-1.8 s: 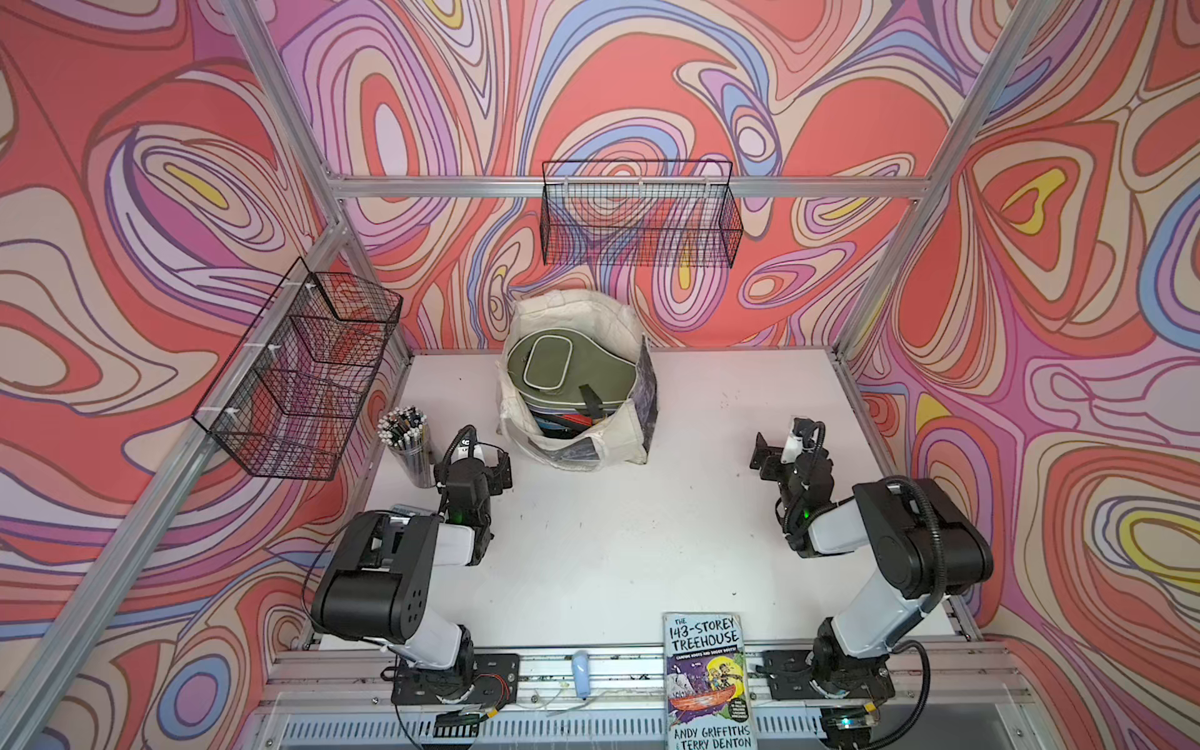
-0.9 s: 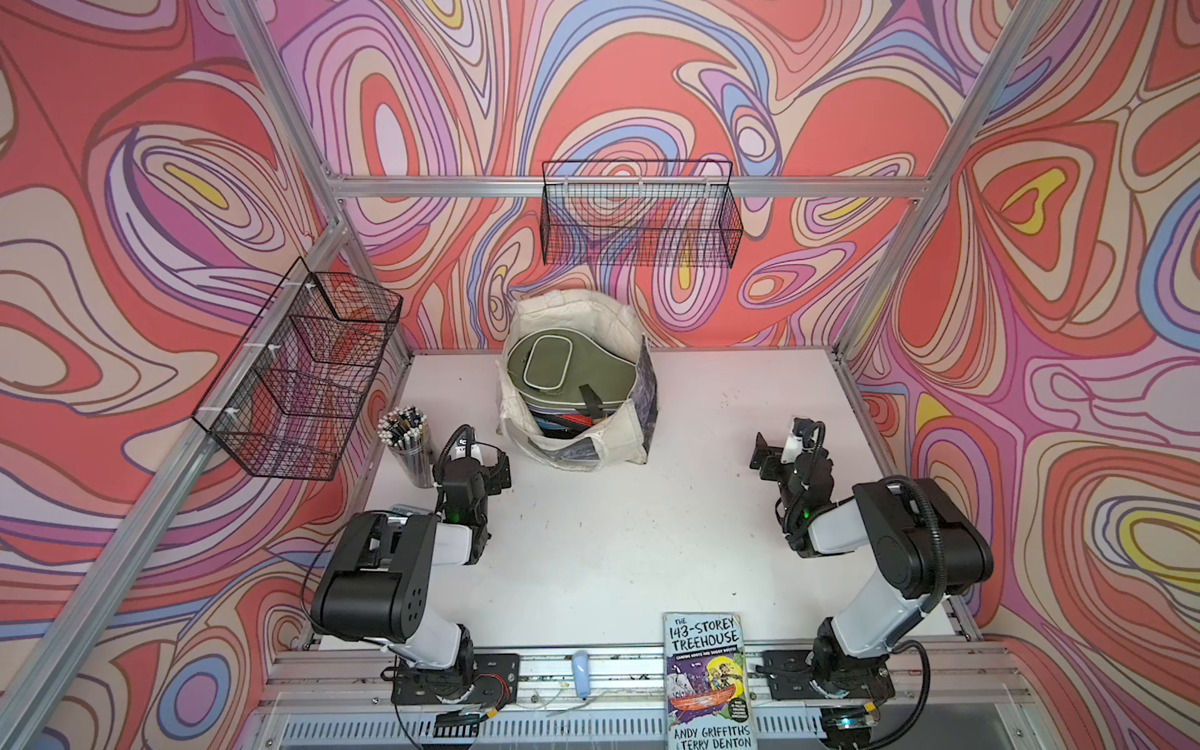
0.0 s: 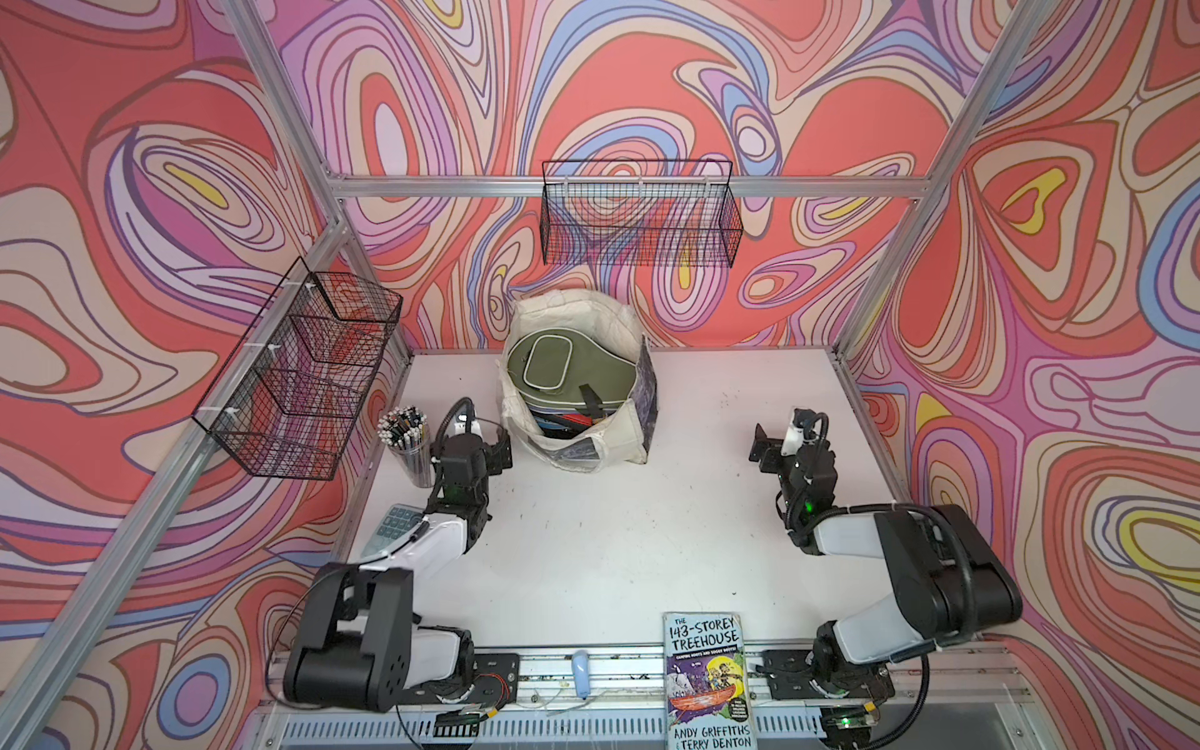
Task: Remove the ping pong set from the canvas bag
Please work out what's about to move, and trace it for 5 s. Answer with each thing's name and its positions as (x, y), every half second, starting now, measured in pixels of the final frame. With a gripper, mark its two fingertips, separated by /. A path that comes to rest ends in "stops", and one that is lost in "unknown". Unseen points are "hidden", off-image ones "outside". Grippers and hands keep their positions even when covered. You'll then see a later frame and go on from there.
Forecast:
cream canvas bag: (578, 381) (578, 381) (578, 381) (576, 379) (607, 412) (613, 421) (619, 429) (624, 437) (625, 442) stops
green paddle case: (570, 371) (570, 371) (570, 371) (570, 371) (609, 401) (616, 409) (622, 418) (628, 426) (630, 430) stops
black and red ping pong set with orange balls: (570, 399) (570, 399) (570, 399) (570, 399) hidden hidden hidden (630, 456) (631, 461) stops
robot's left gripper: (449, 436)/(496, 430) (436, 357)/(493, 354) (480, 346)/(529, 357) (508, 349)/(509, 349) (518, 387)/(519, 387) (533, 405)/(550, 408) (556, 359)/(594, 374) (579, 368)/(580, 368) stops
robot's right gripper: (758, 427)/(801, 431) (681, 304)/(726, 303) (613, 348)/(654, 347) (638, 351)/(638, 351) (691, 357)/(691, 357) (702, 373)/(707, 371) (670, 374)/(710, 353) (655, 389)/(686, 360) (611, 422)/(627, 387) (611, 430)/(626, 397) (616, 414)/(631, 385)

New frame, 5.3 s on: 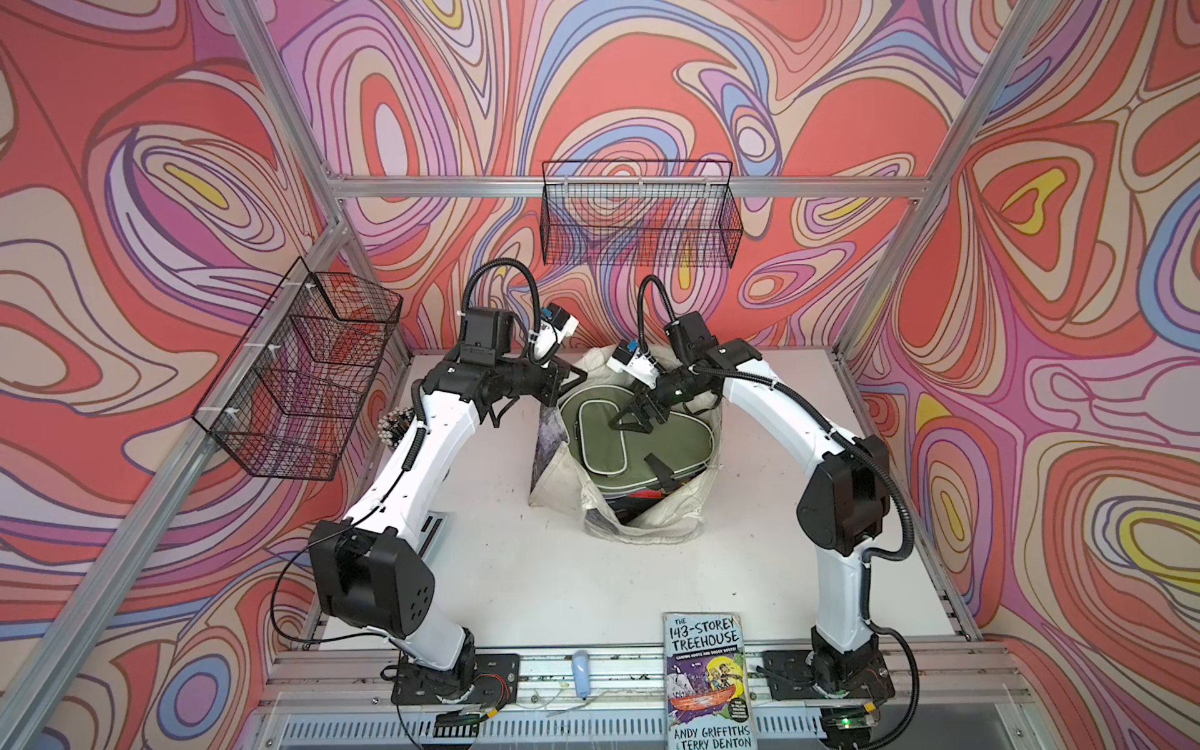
green paddle case: (632, 439) (639, 448) (638, 448) (636, 448) (646, 402) (647, 414) (633, 444) (632, 445) (637, 439) (662, 383) (686, 328)
robot's right gripper: (612, 426)/(623, 402) (623, 429)/(627, 412) (626, 432)/(627, 419) (627, 424)/(627, 424) (654, 365)/(654, 365) (645, 390)/(645, 390) (636, 408)/(643, 395) (633, 407)/(641, 396) (631, 409)/(632, 409) (640, 388)/(640, 388) (713, 298)/(713, 298)

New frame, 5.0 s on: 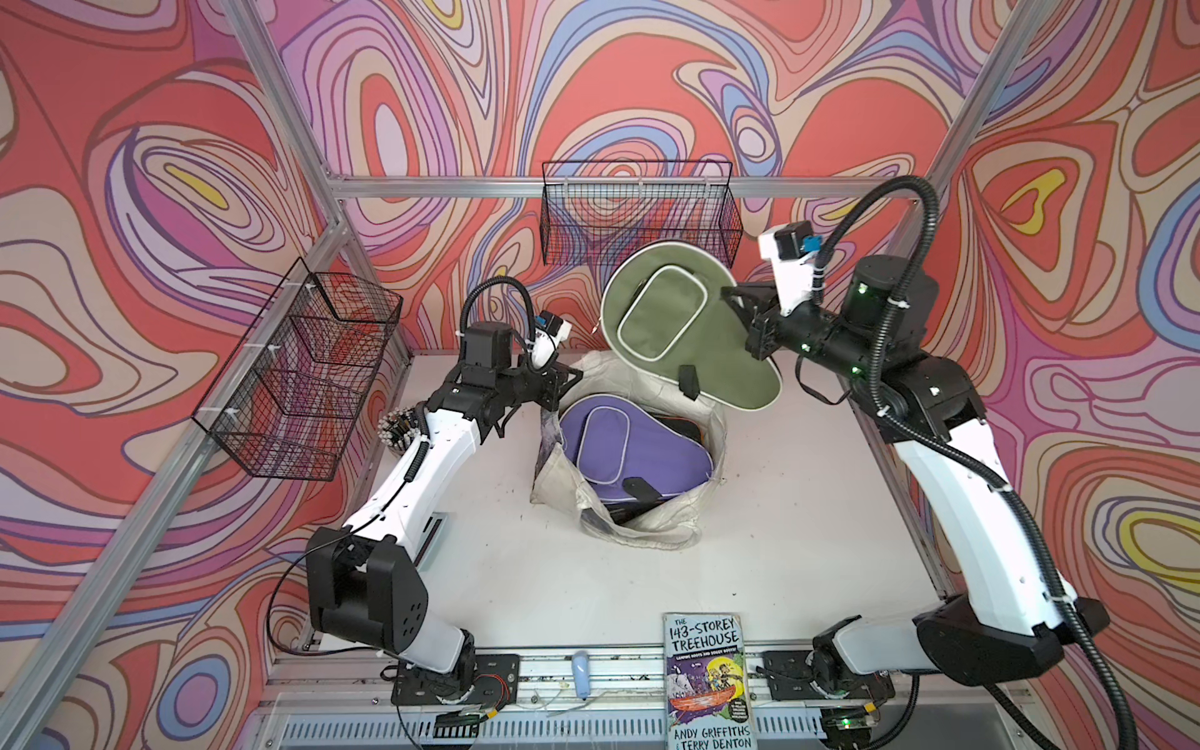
green paddle case: (688, 324) (804, 346) (795, 399) (792, 390) (801, 388) (799, 391) stops
robot's right gripper: (724, 290)/(724, 290) (865, 304)/(865, 304) (828, 375)/(828, 375) (823, 369)/(823, 369) (835, 367)/(835, 367) (831, 380)/(831, 380) (828, 383)/(829, 383) (829, 362)/(855, 381) (736, 365)/(767, 368) (714, 380)/(750, 373) (700, 451)/(729, 451)

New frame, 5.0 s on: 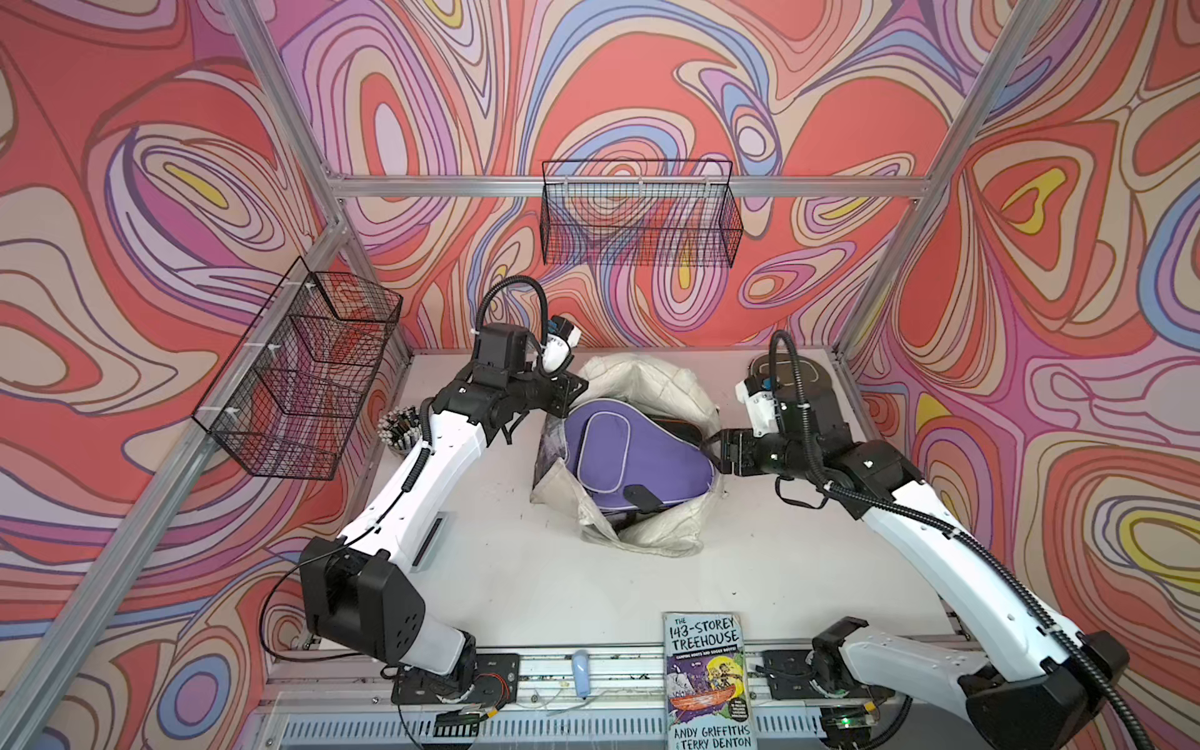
cream canvas bag: (628, 454) (638, 463) (652, 481) stops
purple paddle case: (634, 457) (639, 467) (652, 485) (655, 484) (658, 484) (658, 484) (658, 484) (660, 481) (674, 459) (705, 417) (777, 369)
black and red ping pong set with orange balls: (636, 471) (642, 478) (655, 494) stops
robot's left gripper: (588, 383)/(589, 384) (587, 391)/(588, 392) (599, 412)/(600, 412) (603, 409)/(605, 409) (608, 406)/(609, 407) stops
robot's right gripper: (702, 446)/(732, 444) (718, 449)/(718, 449) (726, 471)/(749, 472) (665, 445)/(696, 423) (633, 469)/(652, 451) (644, 450)/(660, 435) (643, 452)/(653, 443) (648, 447)/(648, 447) (665, 418)/(665, 418) (698, 373)/(698, 373) (794, 324)/(794, 324)

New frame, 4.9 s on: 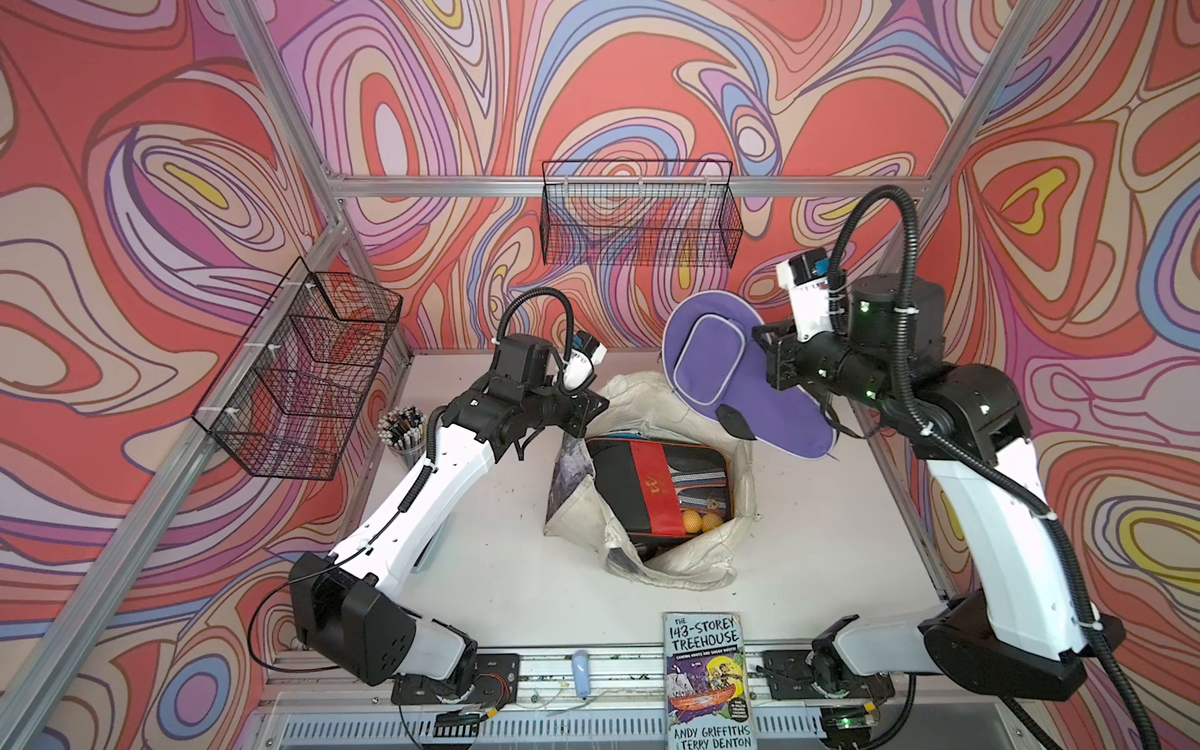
purple paddle case: (743, 371) (809, 393) (820, 441) (821, 478) (814, 496) (815, 501) (824, 502) (832, 504) (827, 514) stops
robot's right gripper: (755, 331)/(755, 331) (883, 347)/(883, 347) (841, 407)/(841, 407) (843, 445)/(843, 445) (840, 470)/(840, 470) (856, 477)/(856, 477) (872, 481)/(872, 481) (878, 485)/(878, 485) (878, 484)/(892, 486) (853, 459)/(906, 471) (738, 358)/(787, 347)

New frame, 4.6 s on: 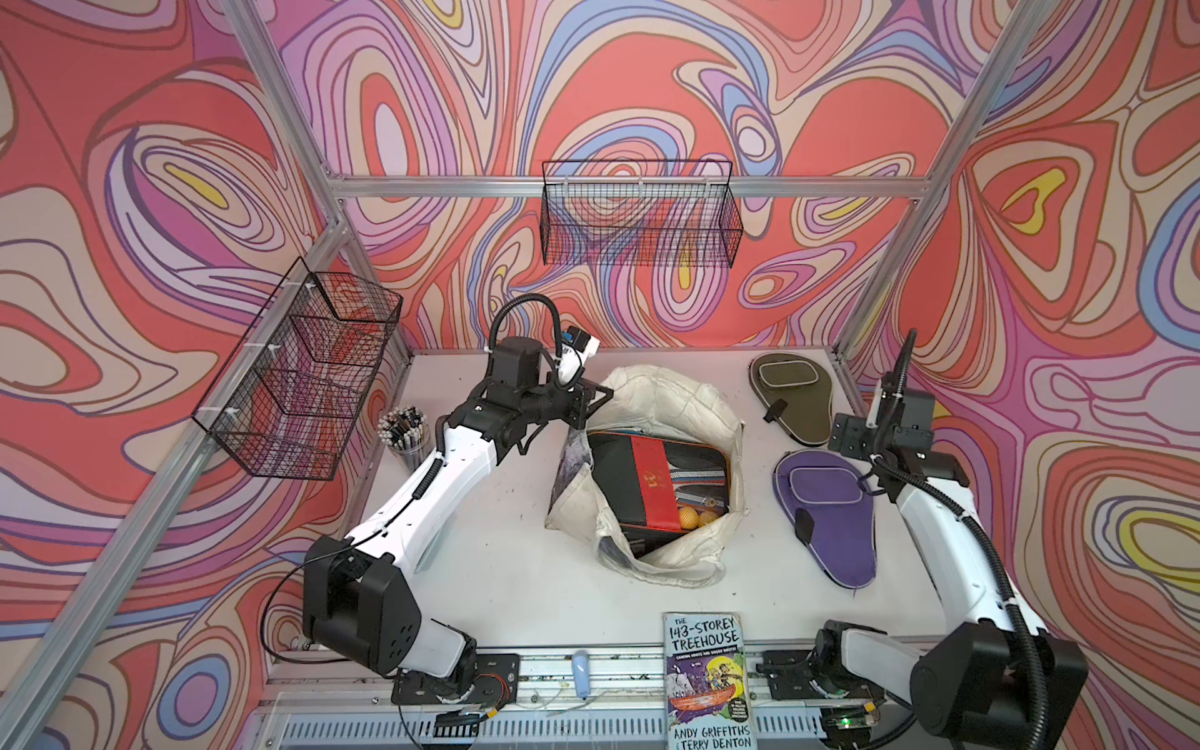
robot's left gripper: (612, 391)/(613, 391) (603, 394)/(604, 394) (594, 400)/(595, 400) (588, 403)/(589, 404) (596, 402)/(597, 403) stops
robot's right gripper: (841, 428)/(893, 440) (720, 341)/(770, 326) (617, 413)/(651, 372) (609, 483)/(633, 441) (620, 458)/(640, 422) (619, 466)/(634, 435) (615, 478)/(624, 453) (622, 483)/(626, 460) (617, 486)/(622, 467) stops

